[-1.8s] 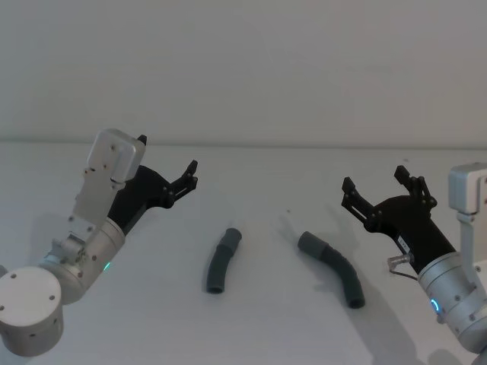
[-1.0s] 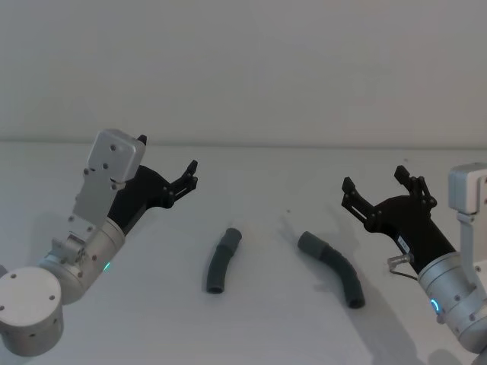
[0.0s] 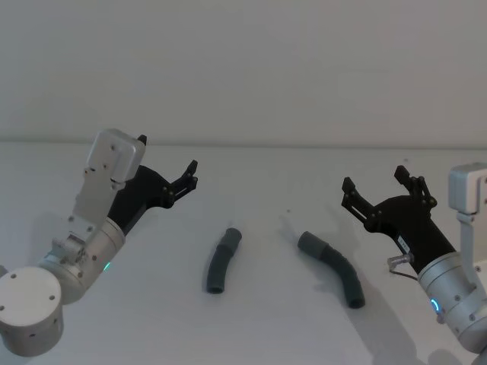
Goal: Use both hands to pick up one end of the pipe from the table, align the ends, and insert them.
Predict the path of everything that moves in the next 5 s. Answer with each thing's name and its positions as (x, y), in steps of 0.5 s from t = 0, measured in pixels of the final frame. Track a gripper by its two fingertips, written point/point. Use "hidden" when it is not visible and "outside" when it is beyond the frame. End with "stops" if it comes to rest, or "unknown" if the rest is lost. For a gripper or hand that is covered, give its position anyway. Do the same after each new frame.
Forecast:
robot's left gripper: (146, 139)/(194, 165) (146, 139)/(194, 165) (149, 140)/(196, 167) (158, 159)/(204, 184) (171, 186)/(216, 209) (189, 205)/(230, 231) (201, 214)/(239, 241) (206, 223)/(243, 251) (211, 229)/(248, 258) (213, 236)/(249, 265) (213, 238)/(245, 264)

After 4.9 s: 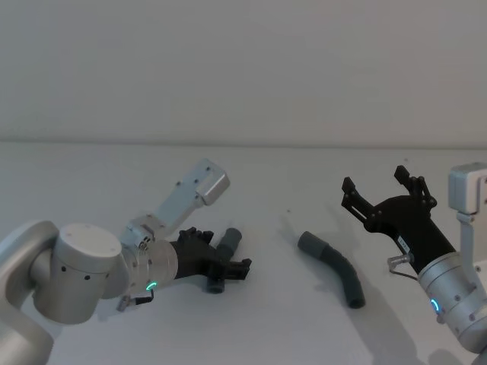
robot's left gripper: (212, 237)/(247, 265) (219, 241)/(239, 258) (222, 244)/(235, 255) stops
robot's right gripper: (348, 179)/(399, 166) (348, 179)/(399, 166) (348, 179)/(399, 166) (342, 189)/(392, 172) (332, 227)/(377, 201) (333, 254)/(375, 228) (328, 256)/(371, 233) (320, 261)/(363, 239) (317, 262)/(359, 241) (318, 262)/(360, 244) (325, 260)/(356, 247)

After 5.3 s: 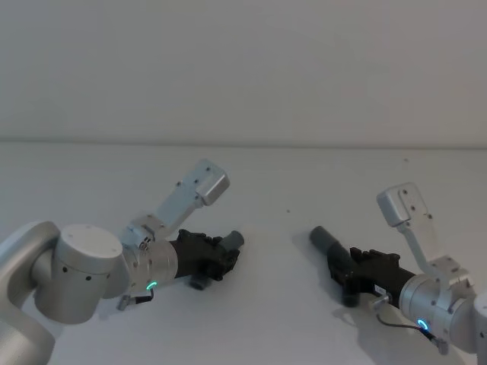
gray hose with white connector: (219, 255) (219, 255) (219, 255) (219, 255) (219, 255) (219, 251) (215, 231) (210, 212) (214, 204) (219, 207) (227, 218)
gray corrugated hose: (339, 263) (342, 262) (342, 262) (343, 262) (358, 234) (368, 208) (366, 207) (363, 206) (363, 206) (357, 230) (353, 253)
robot's left gripper: (222, 244)/(234, 255) (222, 244)/(234, 255) (222, 244)/(234, 255) (222, 244)/(234, 255) (222, 244)/(234, 255) (223, 240)/(235, 252) (216, 221)/(227, 234) (216, 198)/(225, 214) (225, 191)/(232, 209) (231, 196)/(236, 214) (240, 208)/(245, 228)
robot's right gripper: (332, 258)/(350, 250) (339, 256)/(346, 253) (339, 256)/(346, 253) (340, 256)/(347, 252) (352, 229)/(359, 226) (361, 202)/(368, 198) (359, 210)/(365, 204) (355, 206)/(361, 199) (356, 200)/(362, 192) (349, 231)/(354, 221) (346, 256)/(350, 246)

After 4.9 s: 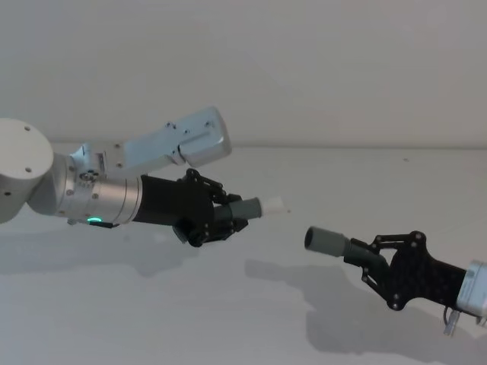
gray hose with white connector: (226, 216) (231, 227) (229, 230) (227, 233) (226, 236) (228, 236) (229, 236) (231, 237) (232, 238) (234, 239) (236, 240)
gray corrugated hose: (353, 254) (352, 250) (350, 249) (347, 248) (345, 248) (341, 250) (337, 252) (335, 251) stops
robot's left gripper: (239, 205)/(243, 224) (243, 218)/(246, 237) (240, 224)/(243, 243) (240, 226)/(243, 246) (239, 227)/(242, 246) (239, 227)/(242, 246) (242, 227)/(245, 246) (245, 229)/(247, 248) (245, 231)/(248, 250) (247, 231)/(249, 250) (251, 233)/(253, 252)
robot's right gripper: (346, 254)/(350, 244) (345, 250)/(349, 240) (343, 244)/(346, 234) (341, 245)/(345, 235) (337, 249)/(341, 239) (333, 252)/(337, 242) (329, 252)/(332, 242) (327, 251)/(330, 241) (326, 248)/(329, 239) (323, 251)/(327, 241) (322, 254)/(325, 244)

